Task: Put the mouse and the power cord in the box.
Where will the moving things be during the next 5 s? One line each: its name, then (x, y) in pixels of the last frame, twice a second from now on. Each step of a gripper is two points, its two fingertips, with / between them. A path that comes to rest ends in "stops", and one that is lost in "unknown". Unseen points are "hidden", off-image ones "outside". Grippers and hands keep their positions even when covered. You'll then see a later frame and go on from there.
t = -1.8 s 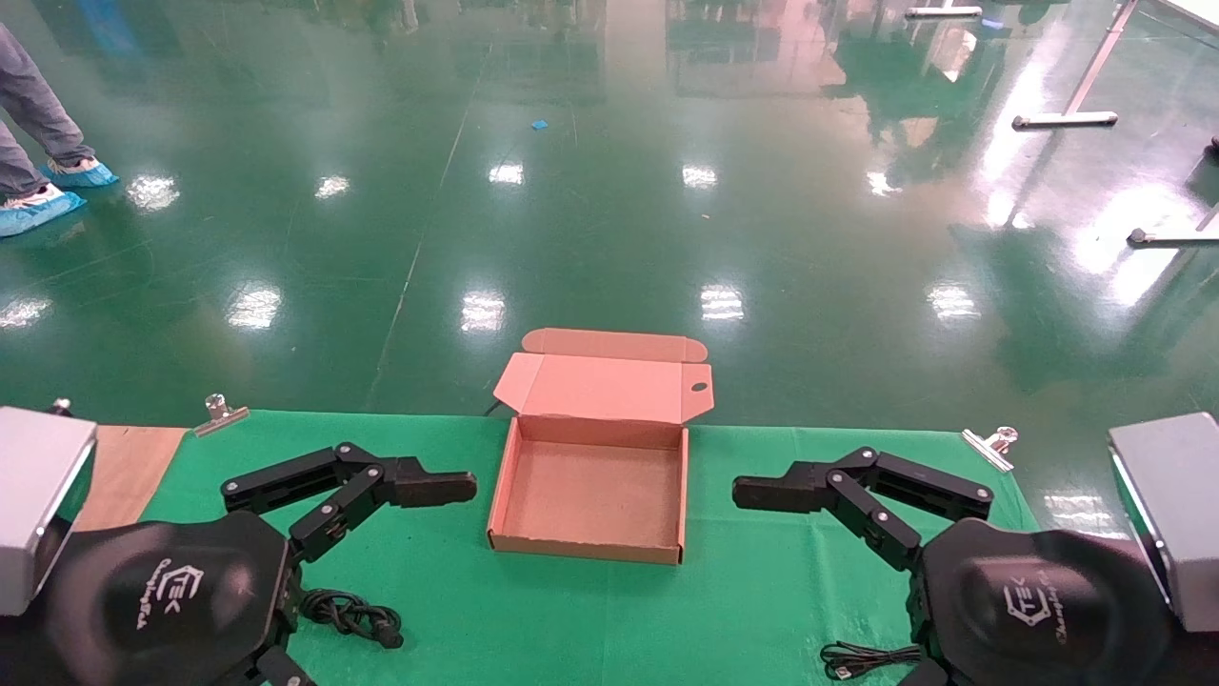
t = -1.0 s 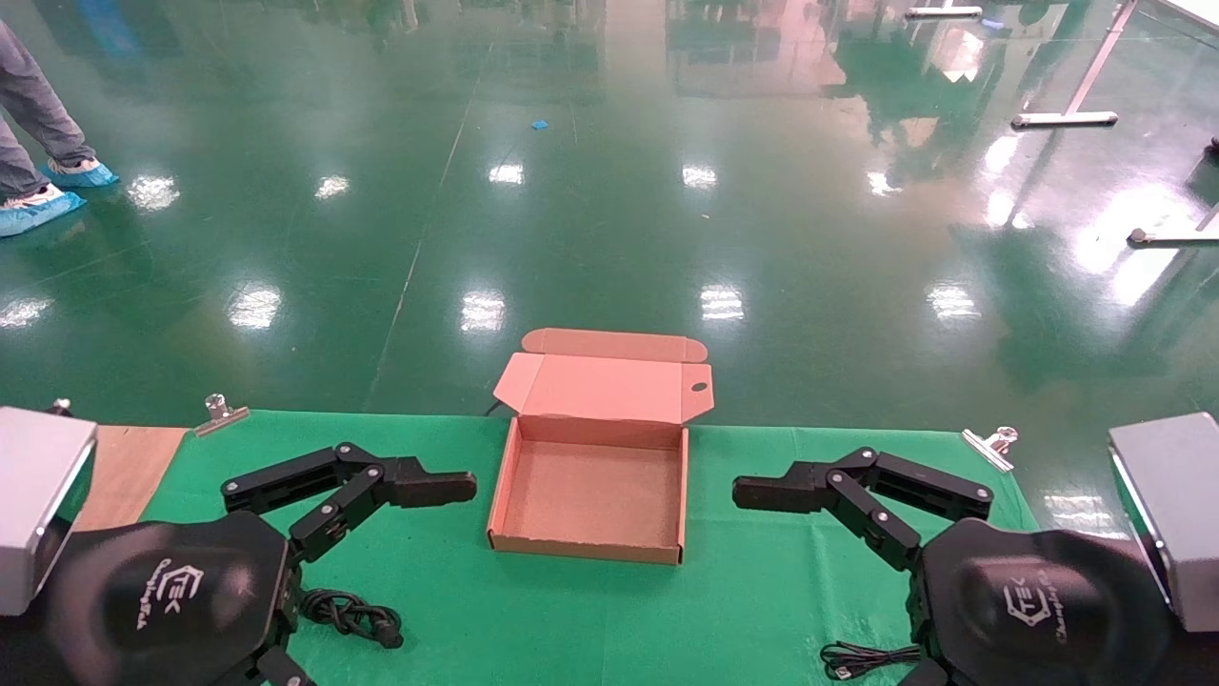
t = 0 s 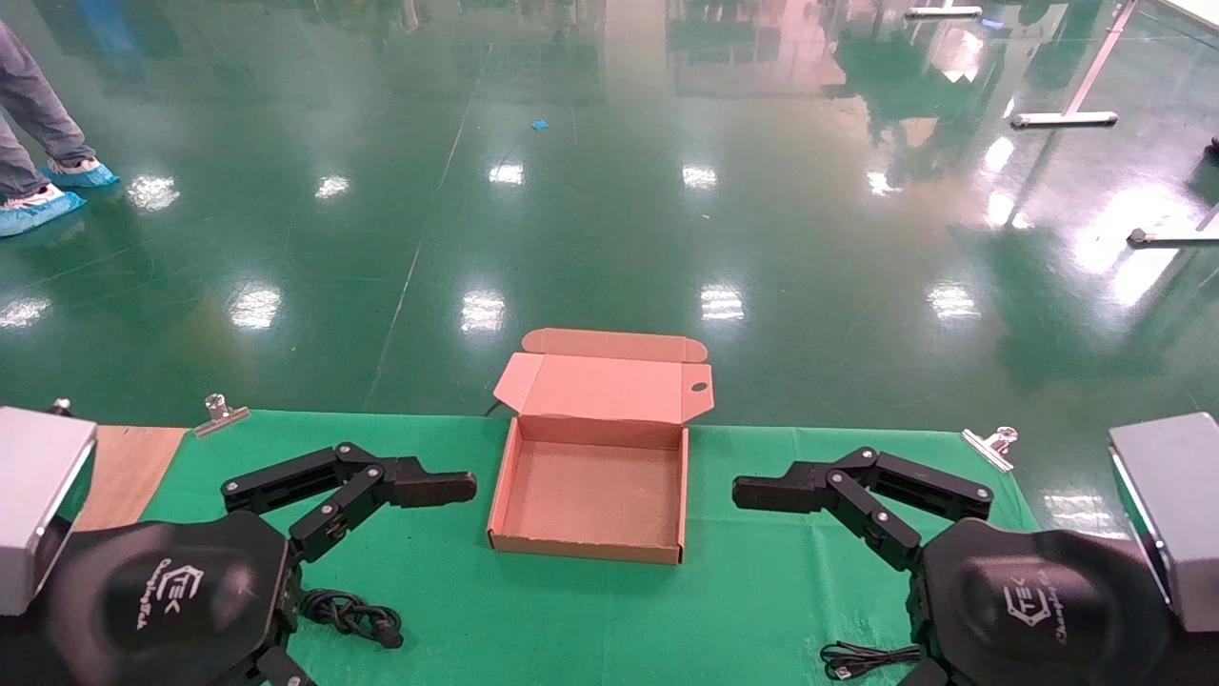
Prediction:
robot's left gripper: (451, 684)/(455, 509) (451, 684)/(456, 511) outside/(442, 594) outside/(391, 600) (335, 662)/(370, 582) (308, 625)/(348, 556) (292, 599)/(329, 533) (291, 617)/(327, 548) (297, 623)/(332, 556) (301, 629)/(328, 578) (309, 627)/(322, 603)
robot's right gripper: outside/(746, 542) outside/(745, 545) outside/(752, 660) outside outside/(900, 611) outside/(882, 614) outside/(875, 616) outside/(867, 617) outside/(876, 625) outside/(873, 635) (885, 683)/(876, 660)

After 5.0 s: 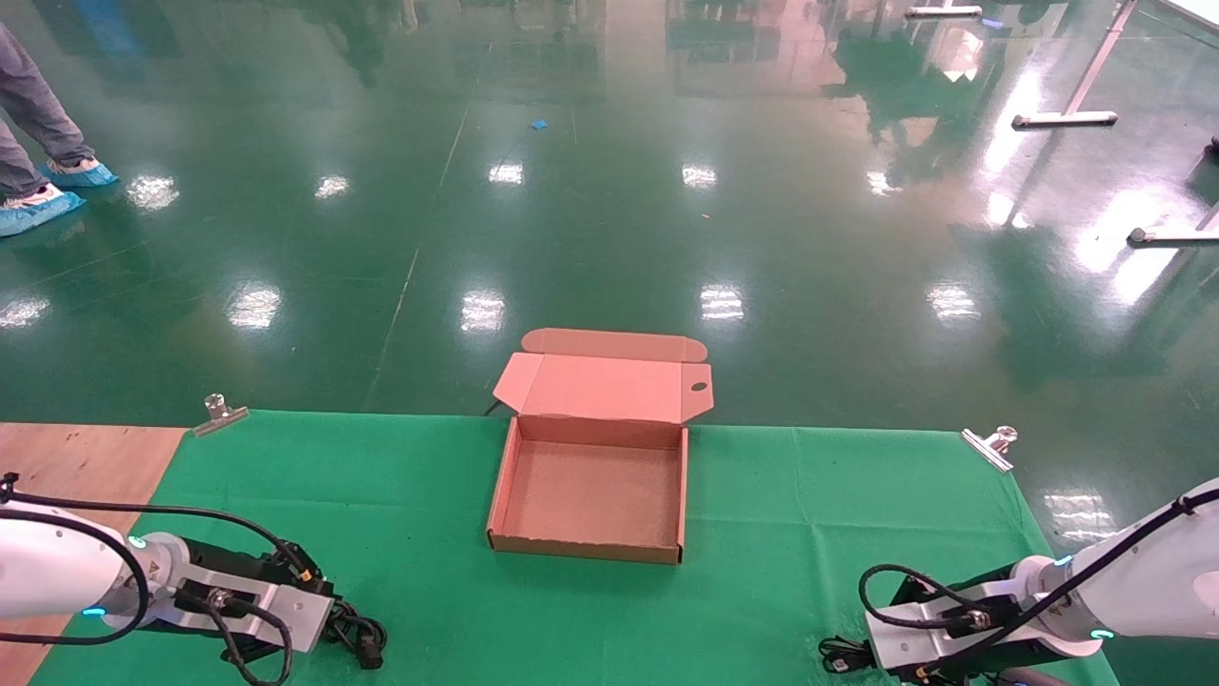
black power cord: (328, 621) (342, 628) (363, 591) (414, 466) (474, 371) (549, 376) (602, 440) (598, 469) (617, 488) (612, 507) (611, 511)
black wired mouse: (1021, 680) (1003, 664) (924, 596) (798, 482) (749, 436) (751, 432) (834, 478) (844, 473) (827, 475) (787, 473) (707, 454)
robot's left gripper: (309, 627)/(322, 603) (319, 619)/(328, 602) (351, 594)/(359, 576) (406, 470)/(411, 453) (476, 376)/(478, 360) (551, 374)/(553, 359) (589, 439)/(590, 425) (595, 474)/(594, 459) (606, 481)/(605, 463) (603, 464)/(596, 427) (543, 433)/(519, 369)
robot's right gripper: (885, 683)/(876, 660) (880, 661)/(878, 655) (848, 569)/(846, 564) (756, 443)/(754, 439) (676, 389)/(674, 385) (701, 393)/(700, 389) (769, 413)/(768, 408) (796, 428)/(796, 423) (795, 440)/(794, 436) (752, 430)/(751, 425) (656, 398)/(655, 394)

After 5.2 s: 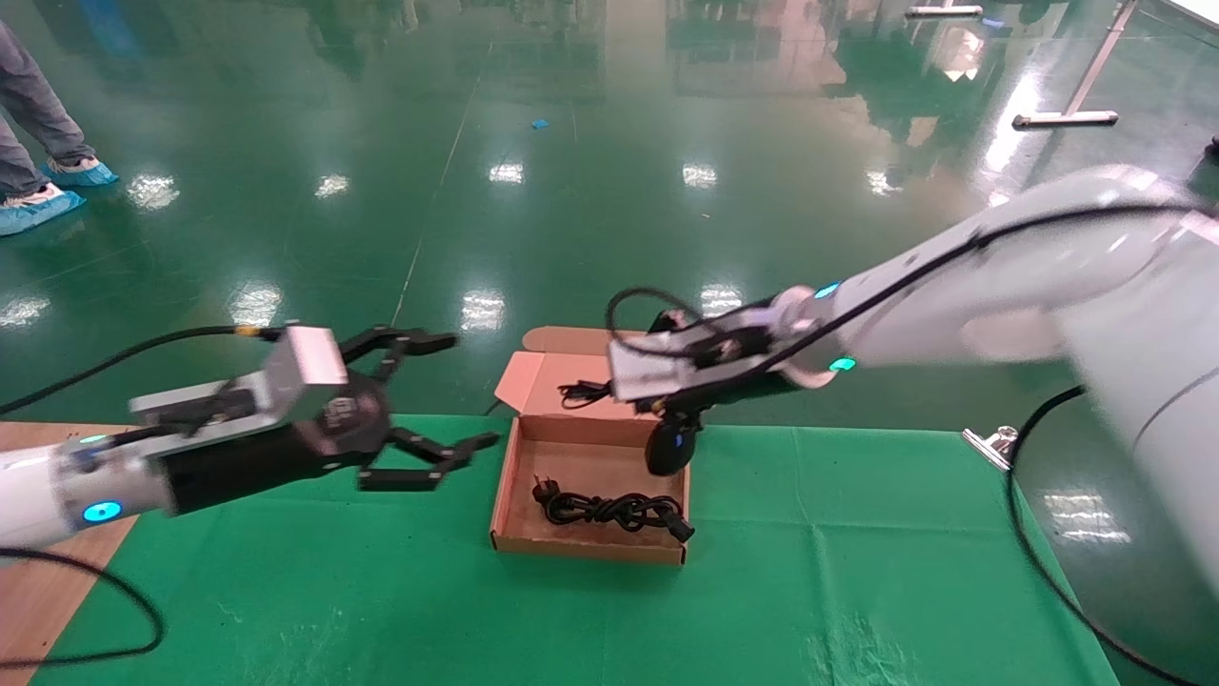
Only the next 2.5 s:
black wired mouse: (670, 444) (653, 455) (661, 478) (659, 484) stops
robot's left gripper: (495, 436)/(467, 365) (416, 443)/(381, 374) (410, 440)/(374, 373) (410, 440)/(374, 373) (423, 437)/(387, 368) (446, 436)/(410, 359)
robot's right gripper: (630, 398)/(629, 394) (606, 434)/(605, 430) (609, 458)/(609, 454) (611, 460)/(608, 449) (605, 499)/(603, 462) (589, 552)/(603, 481)

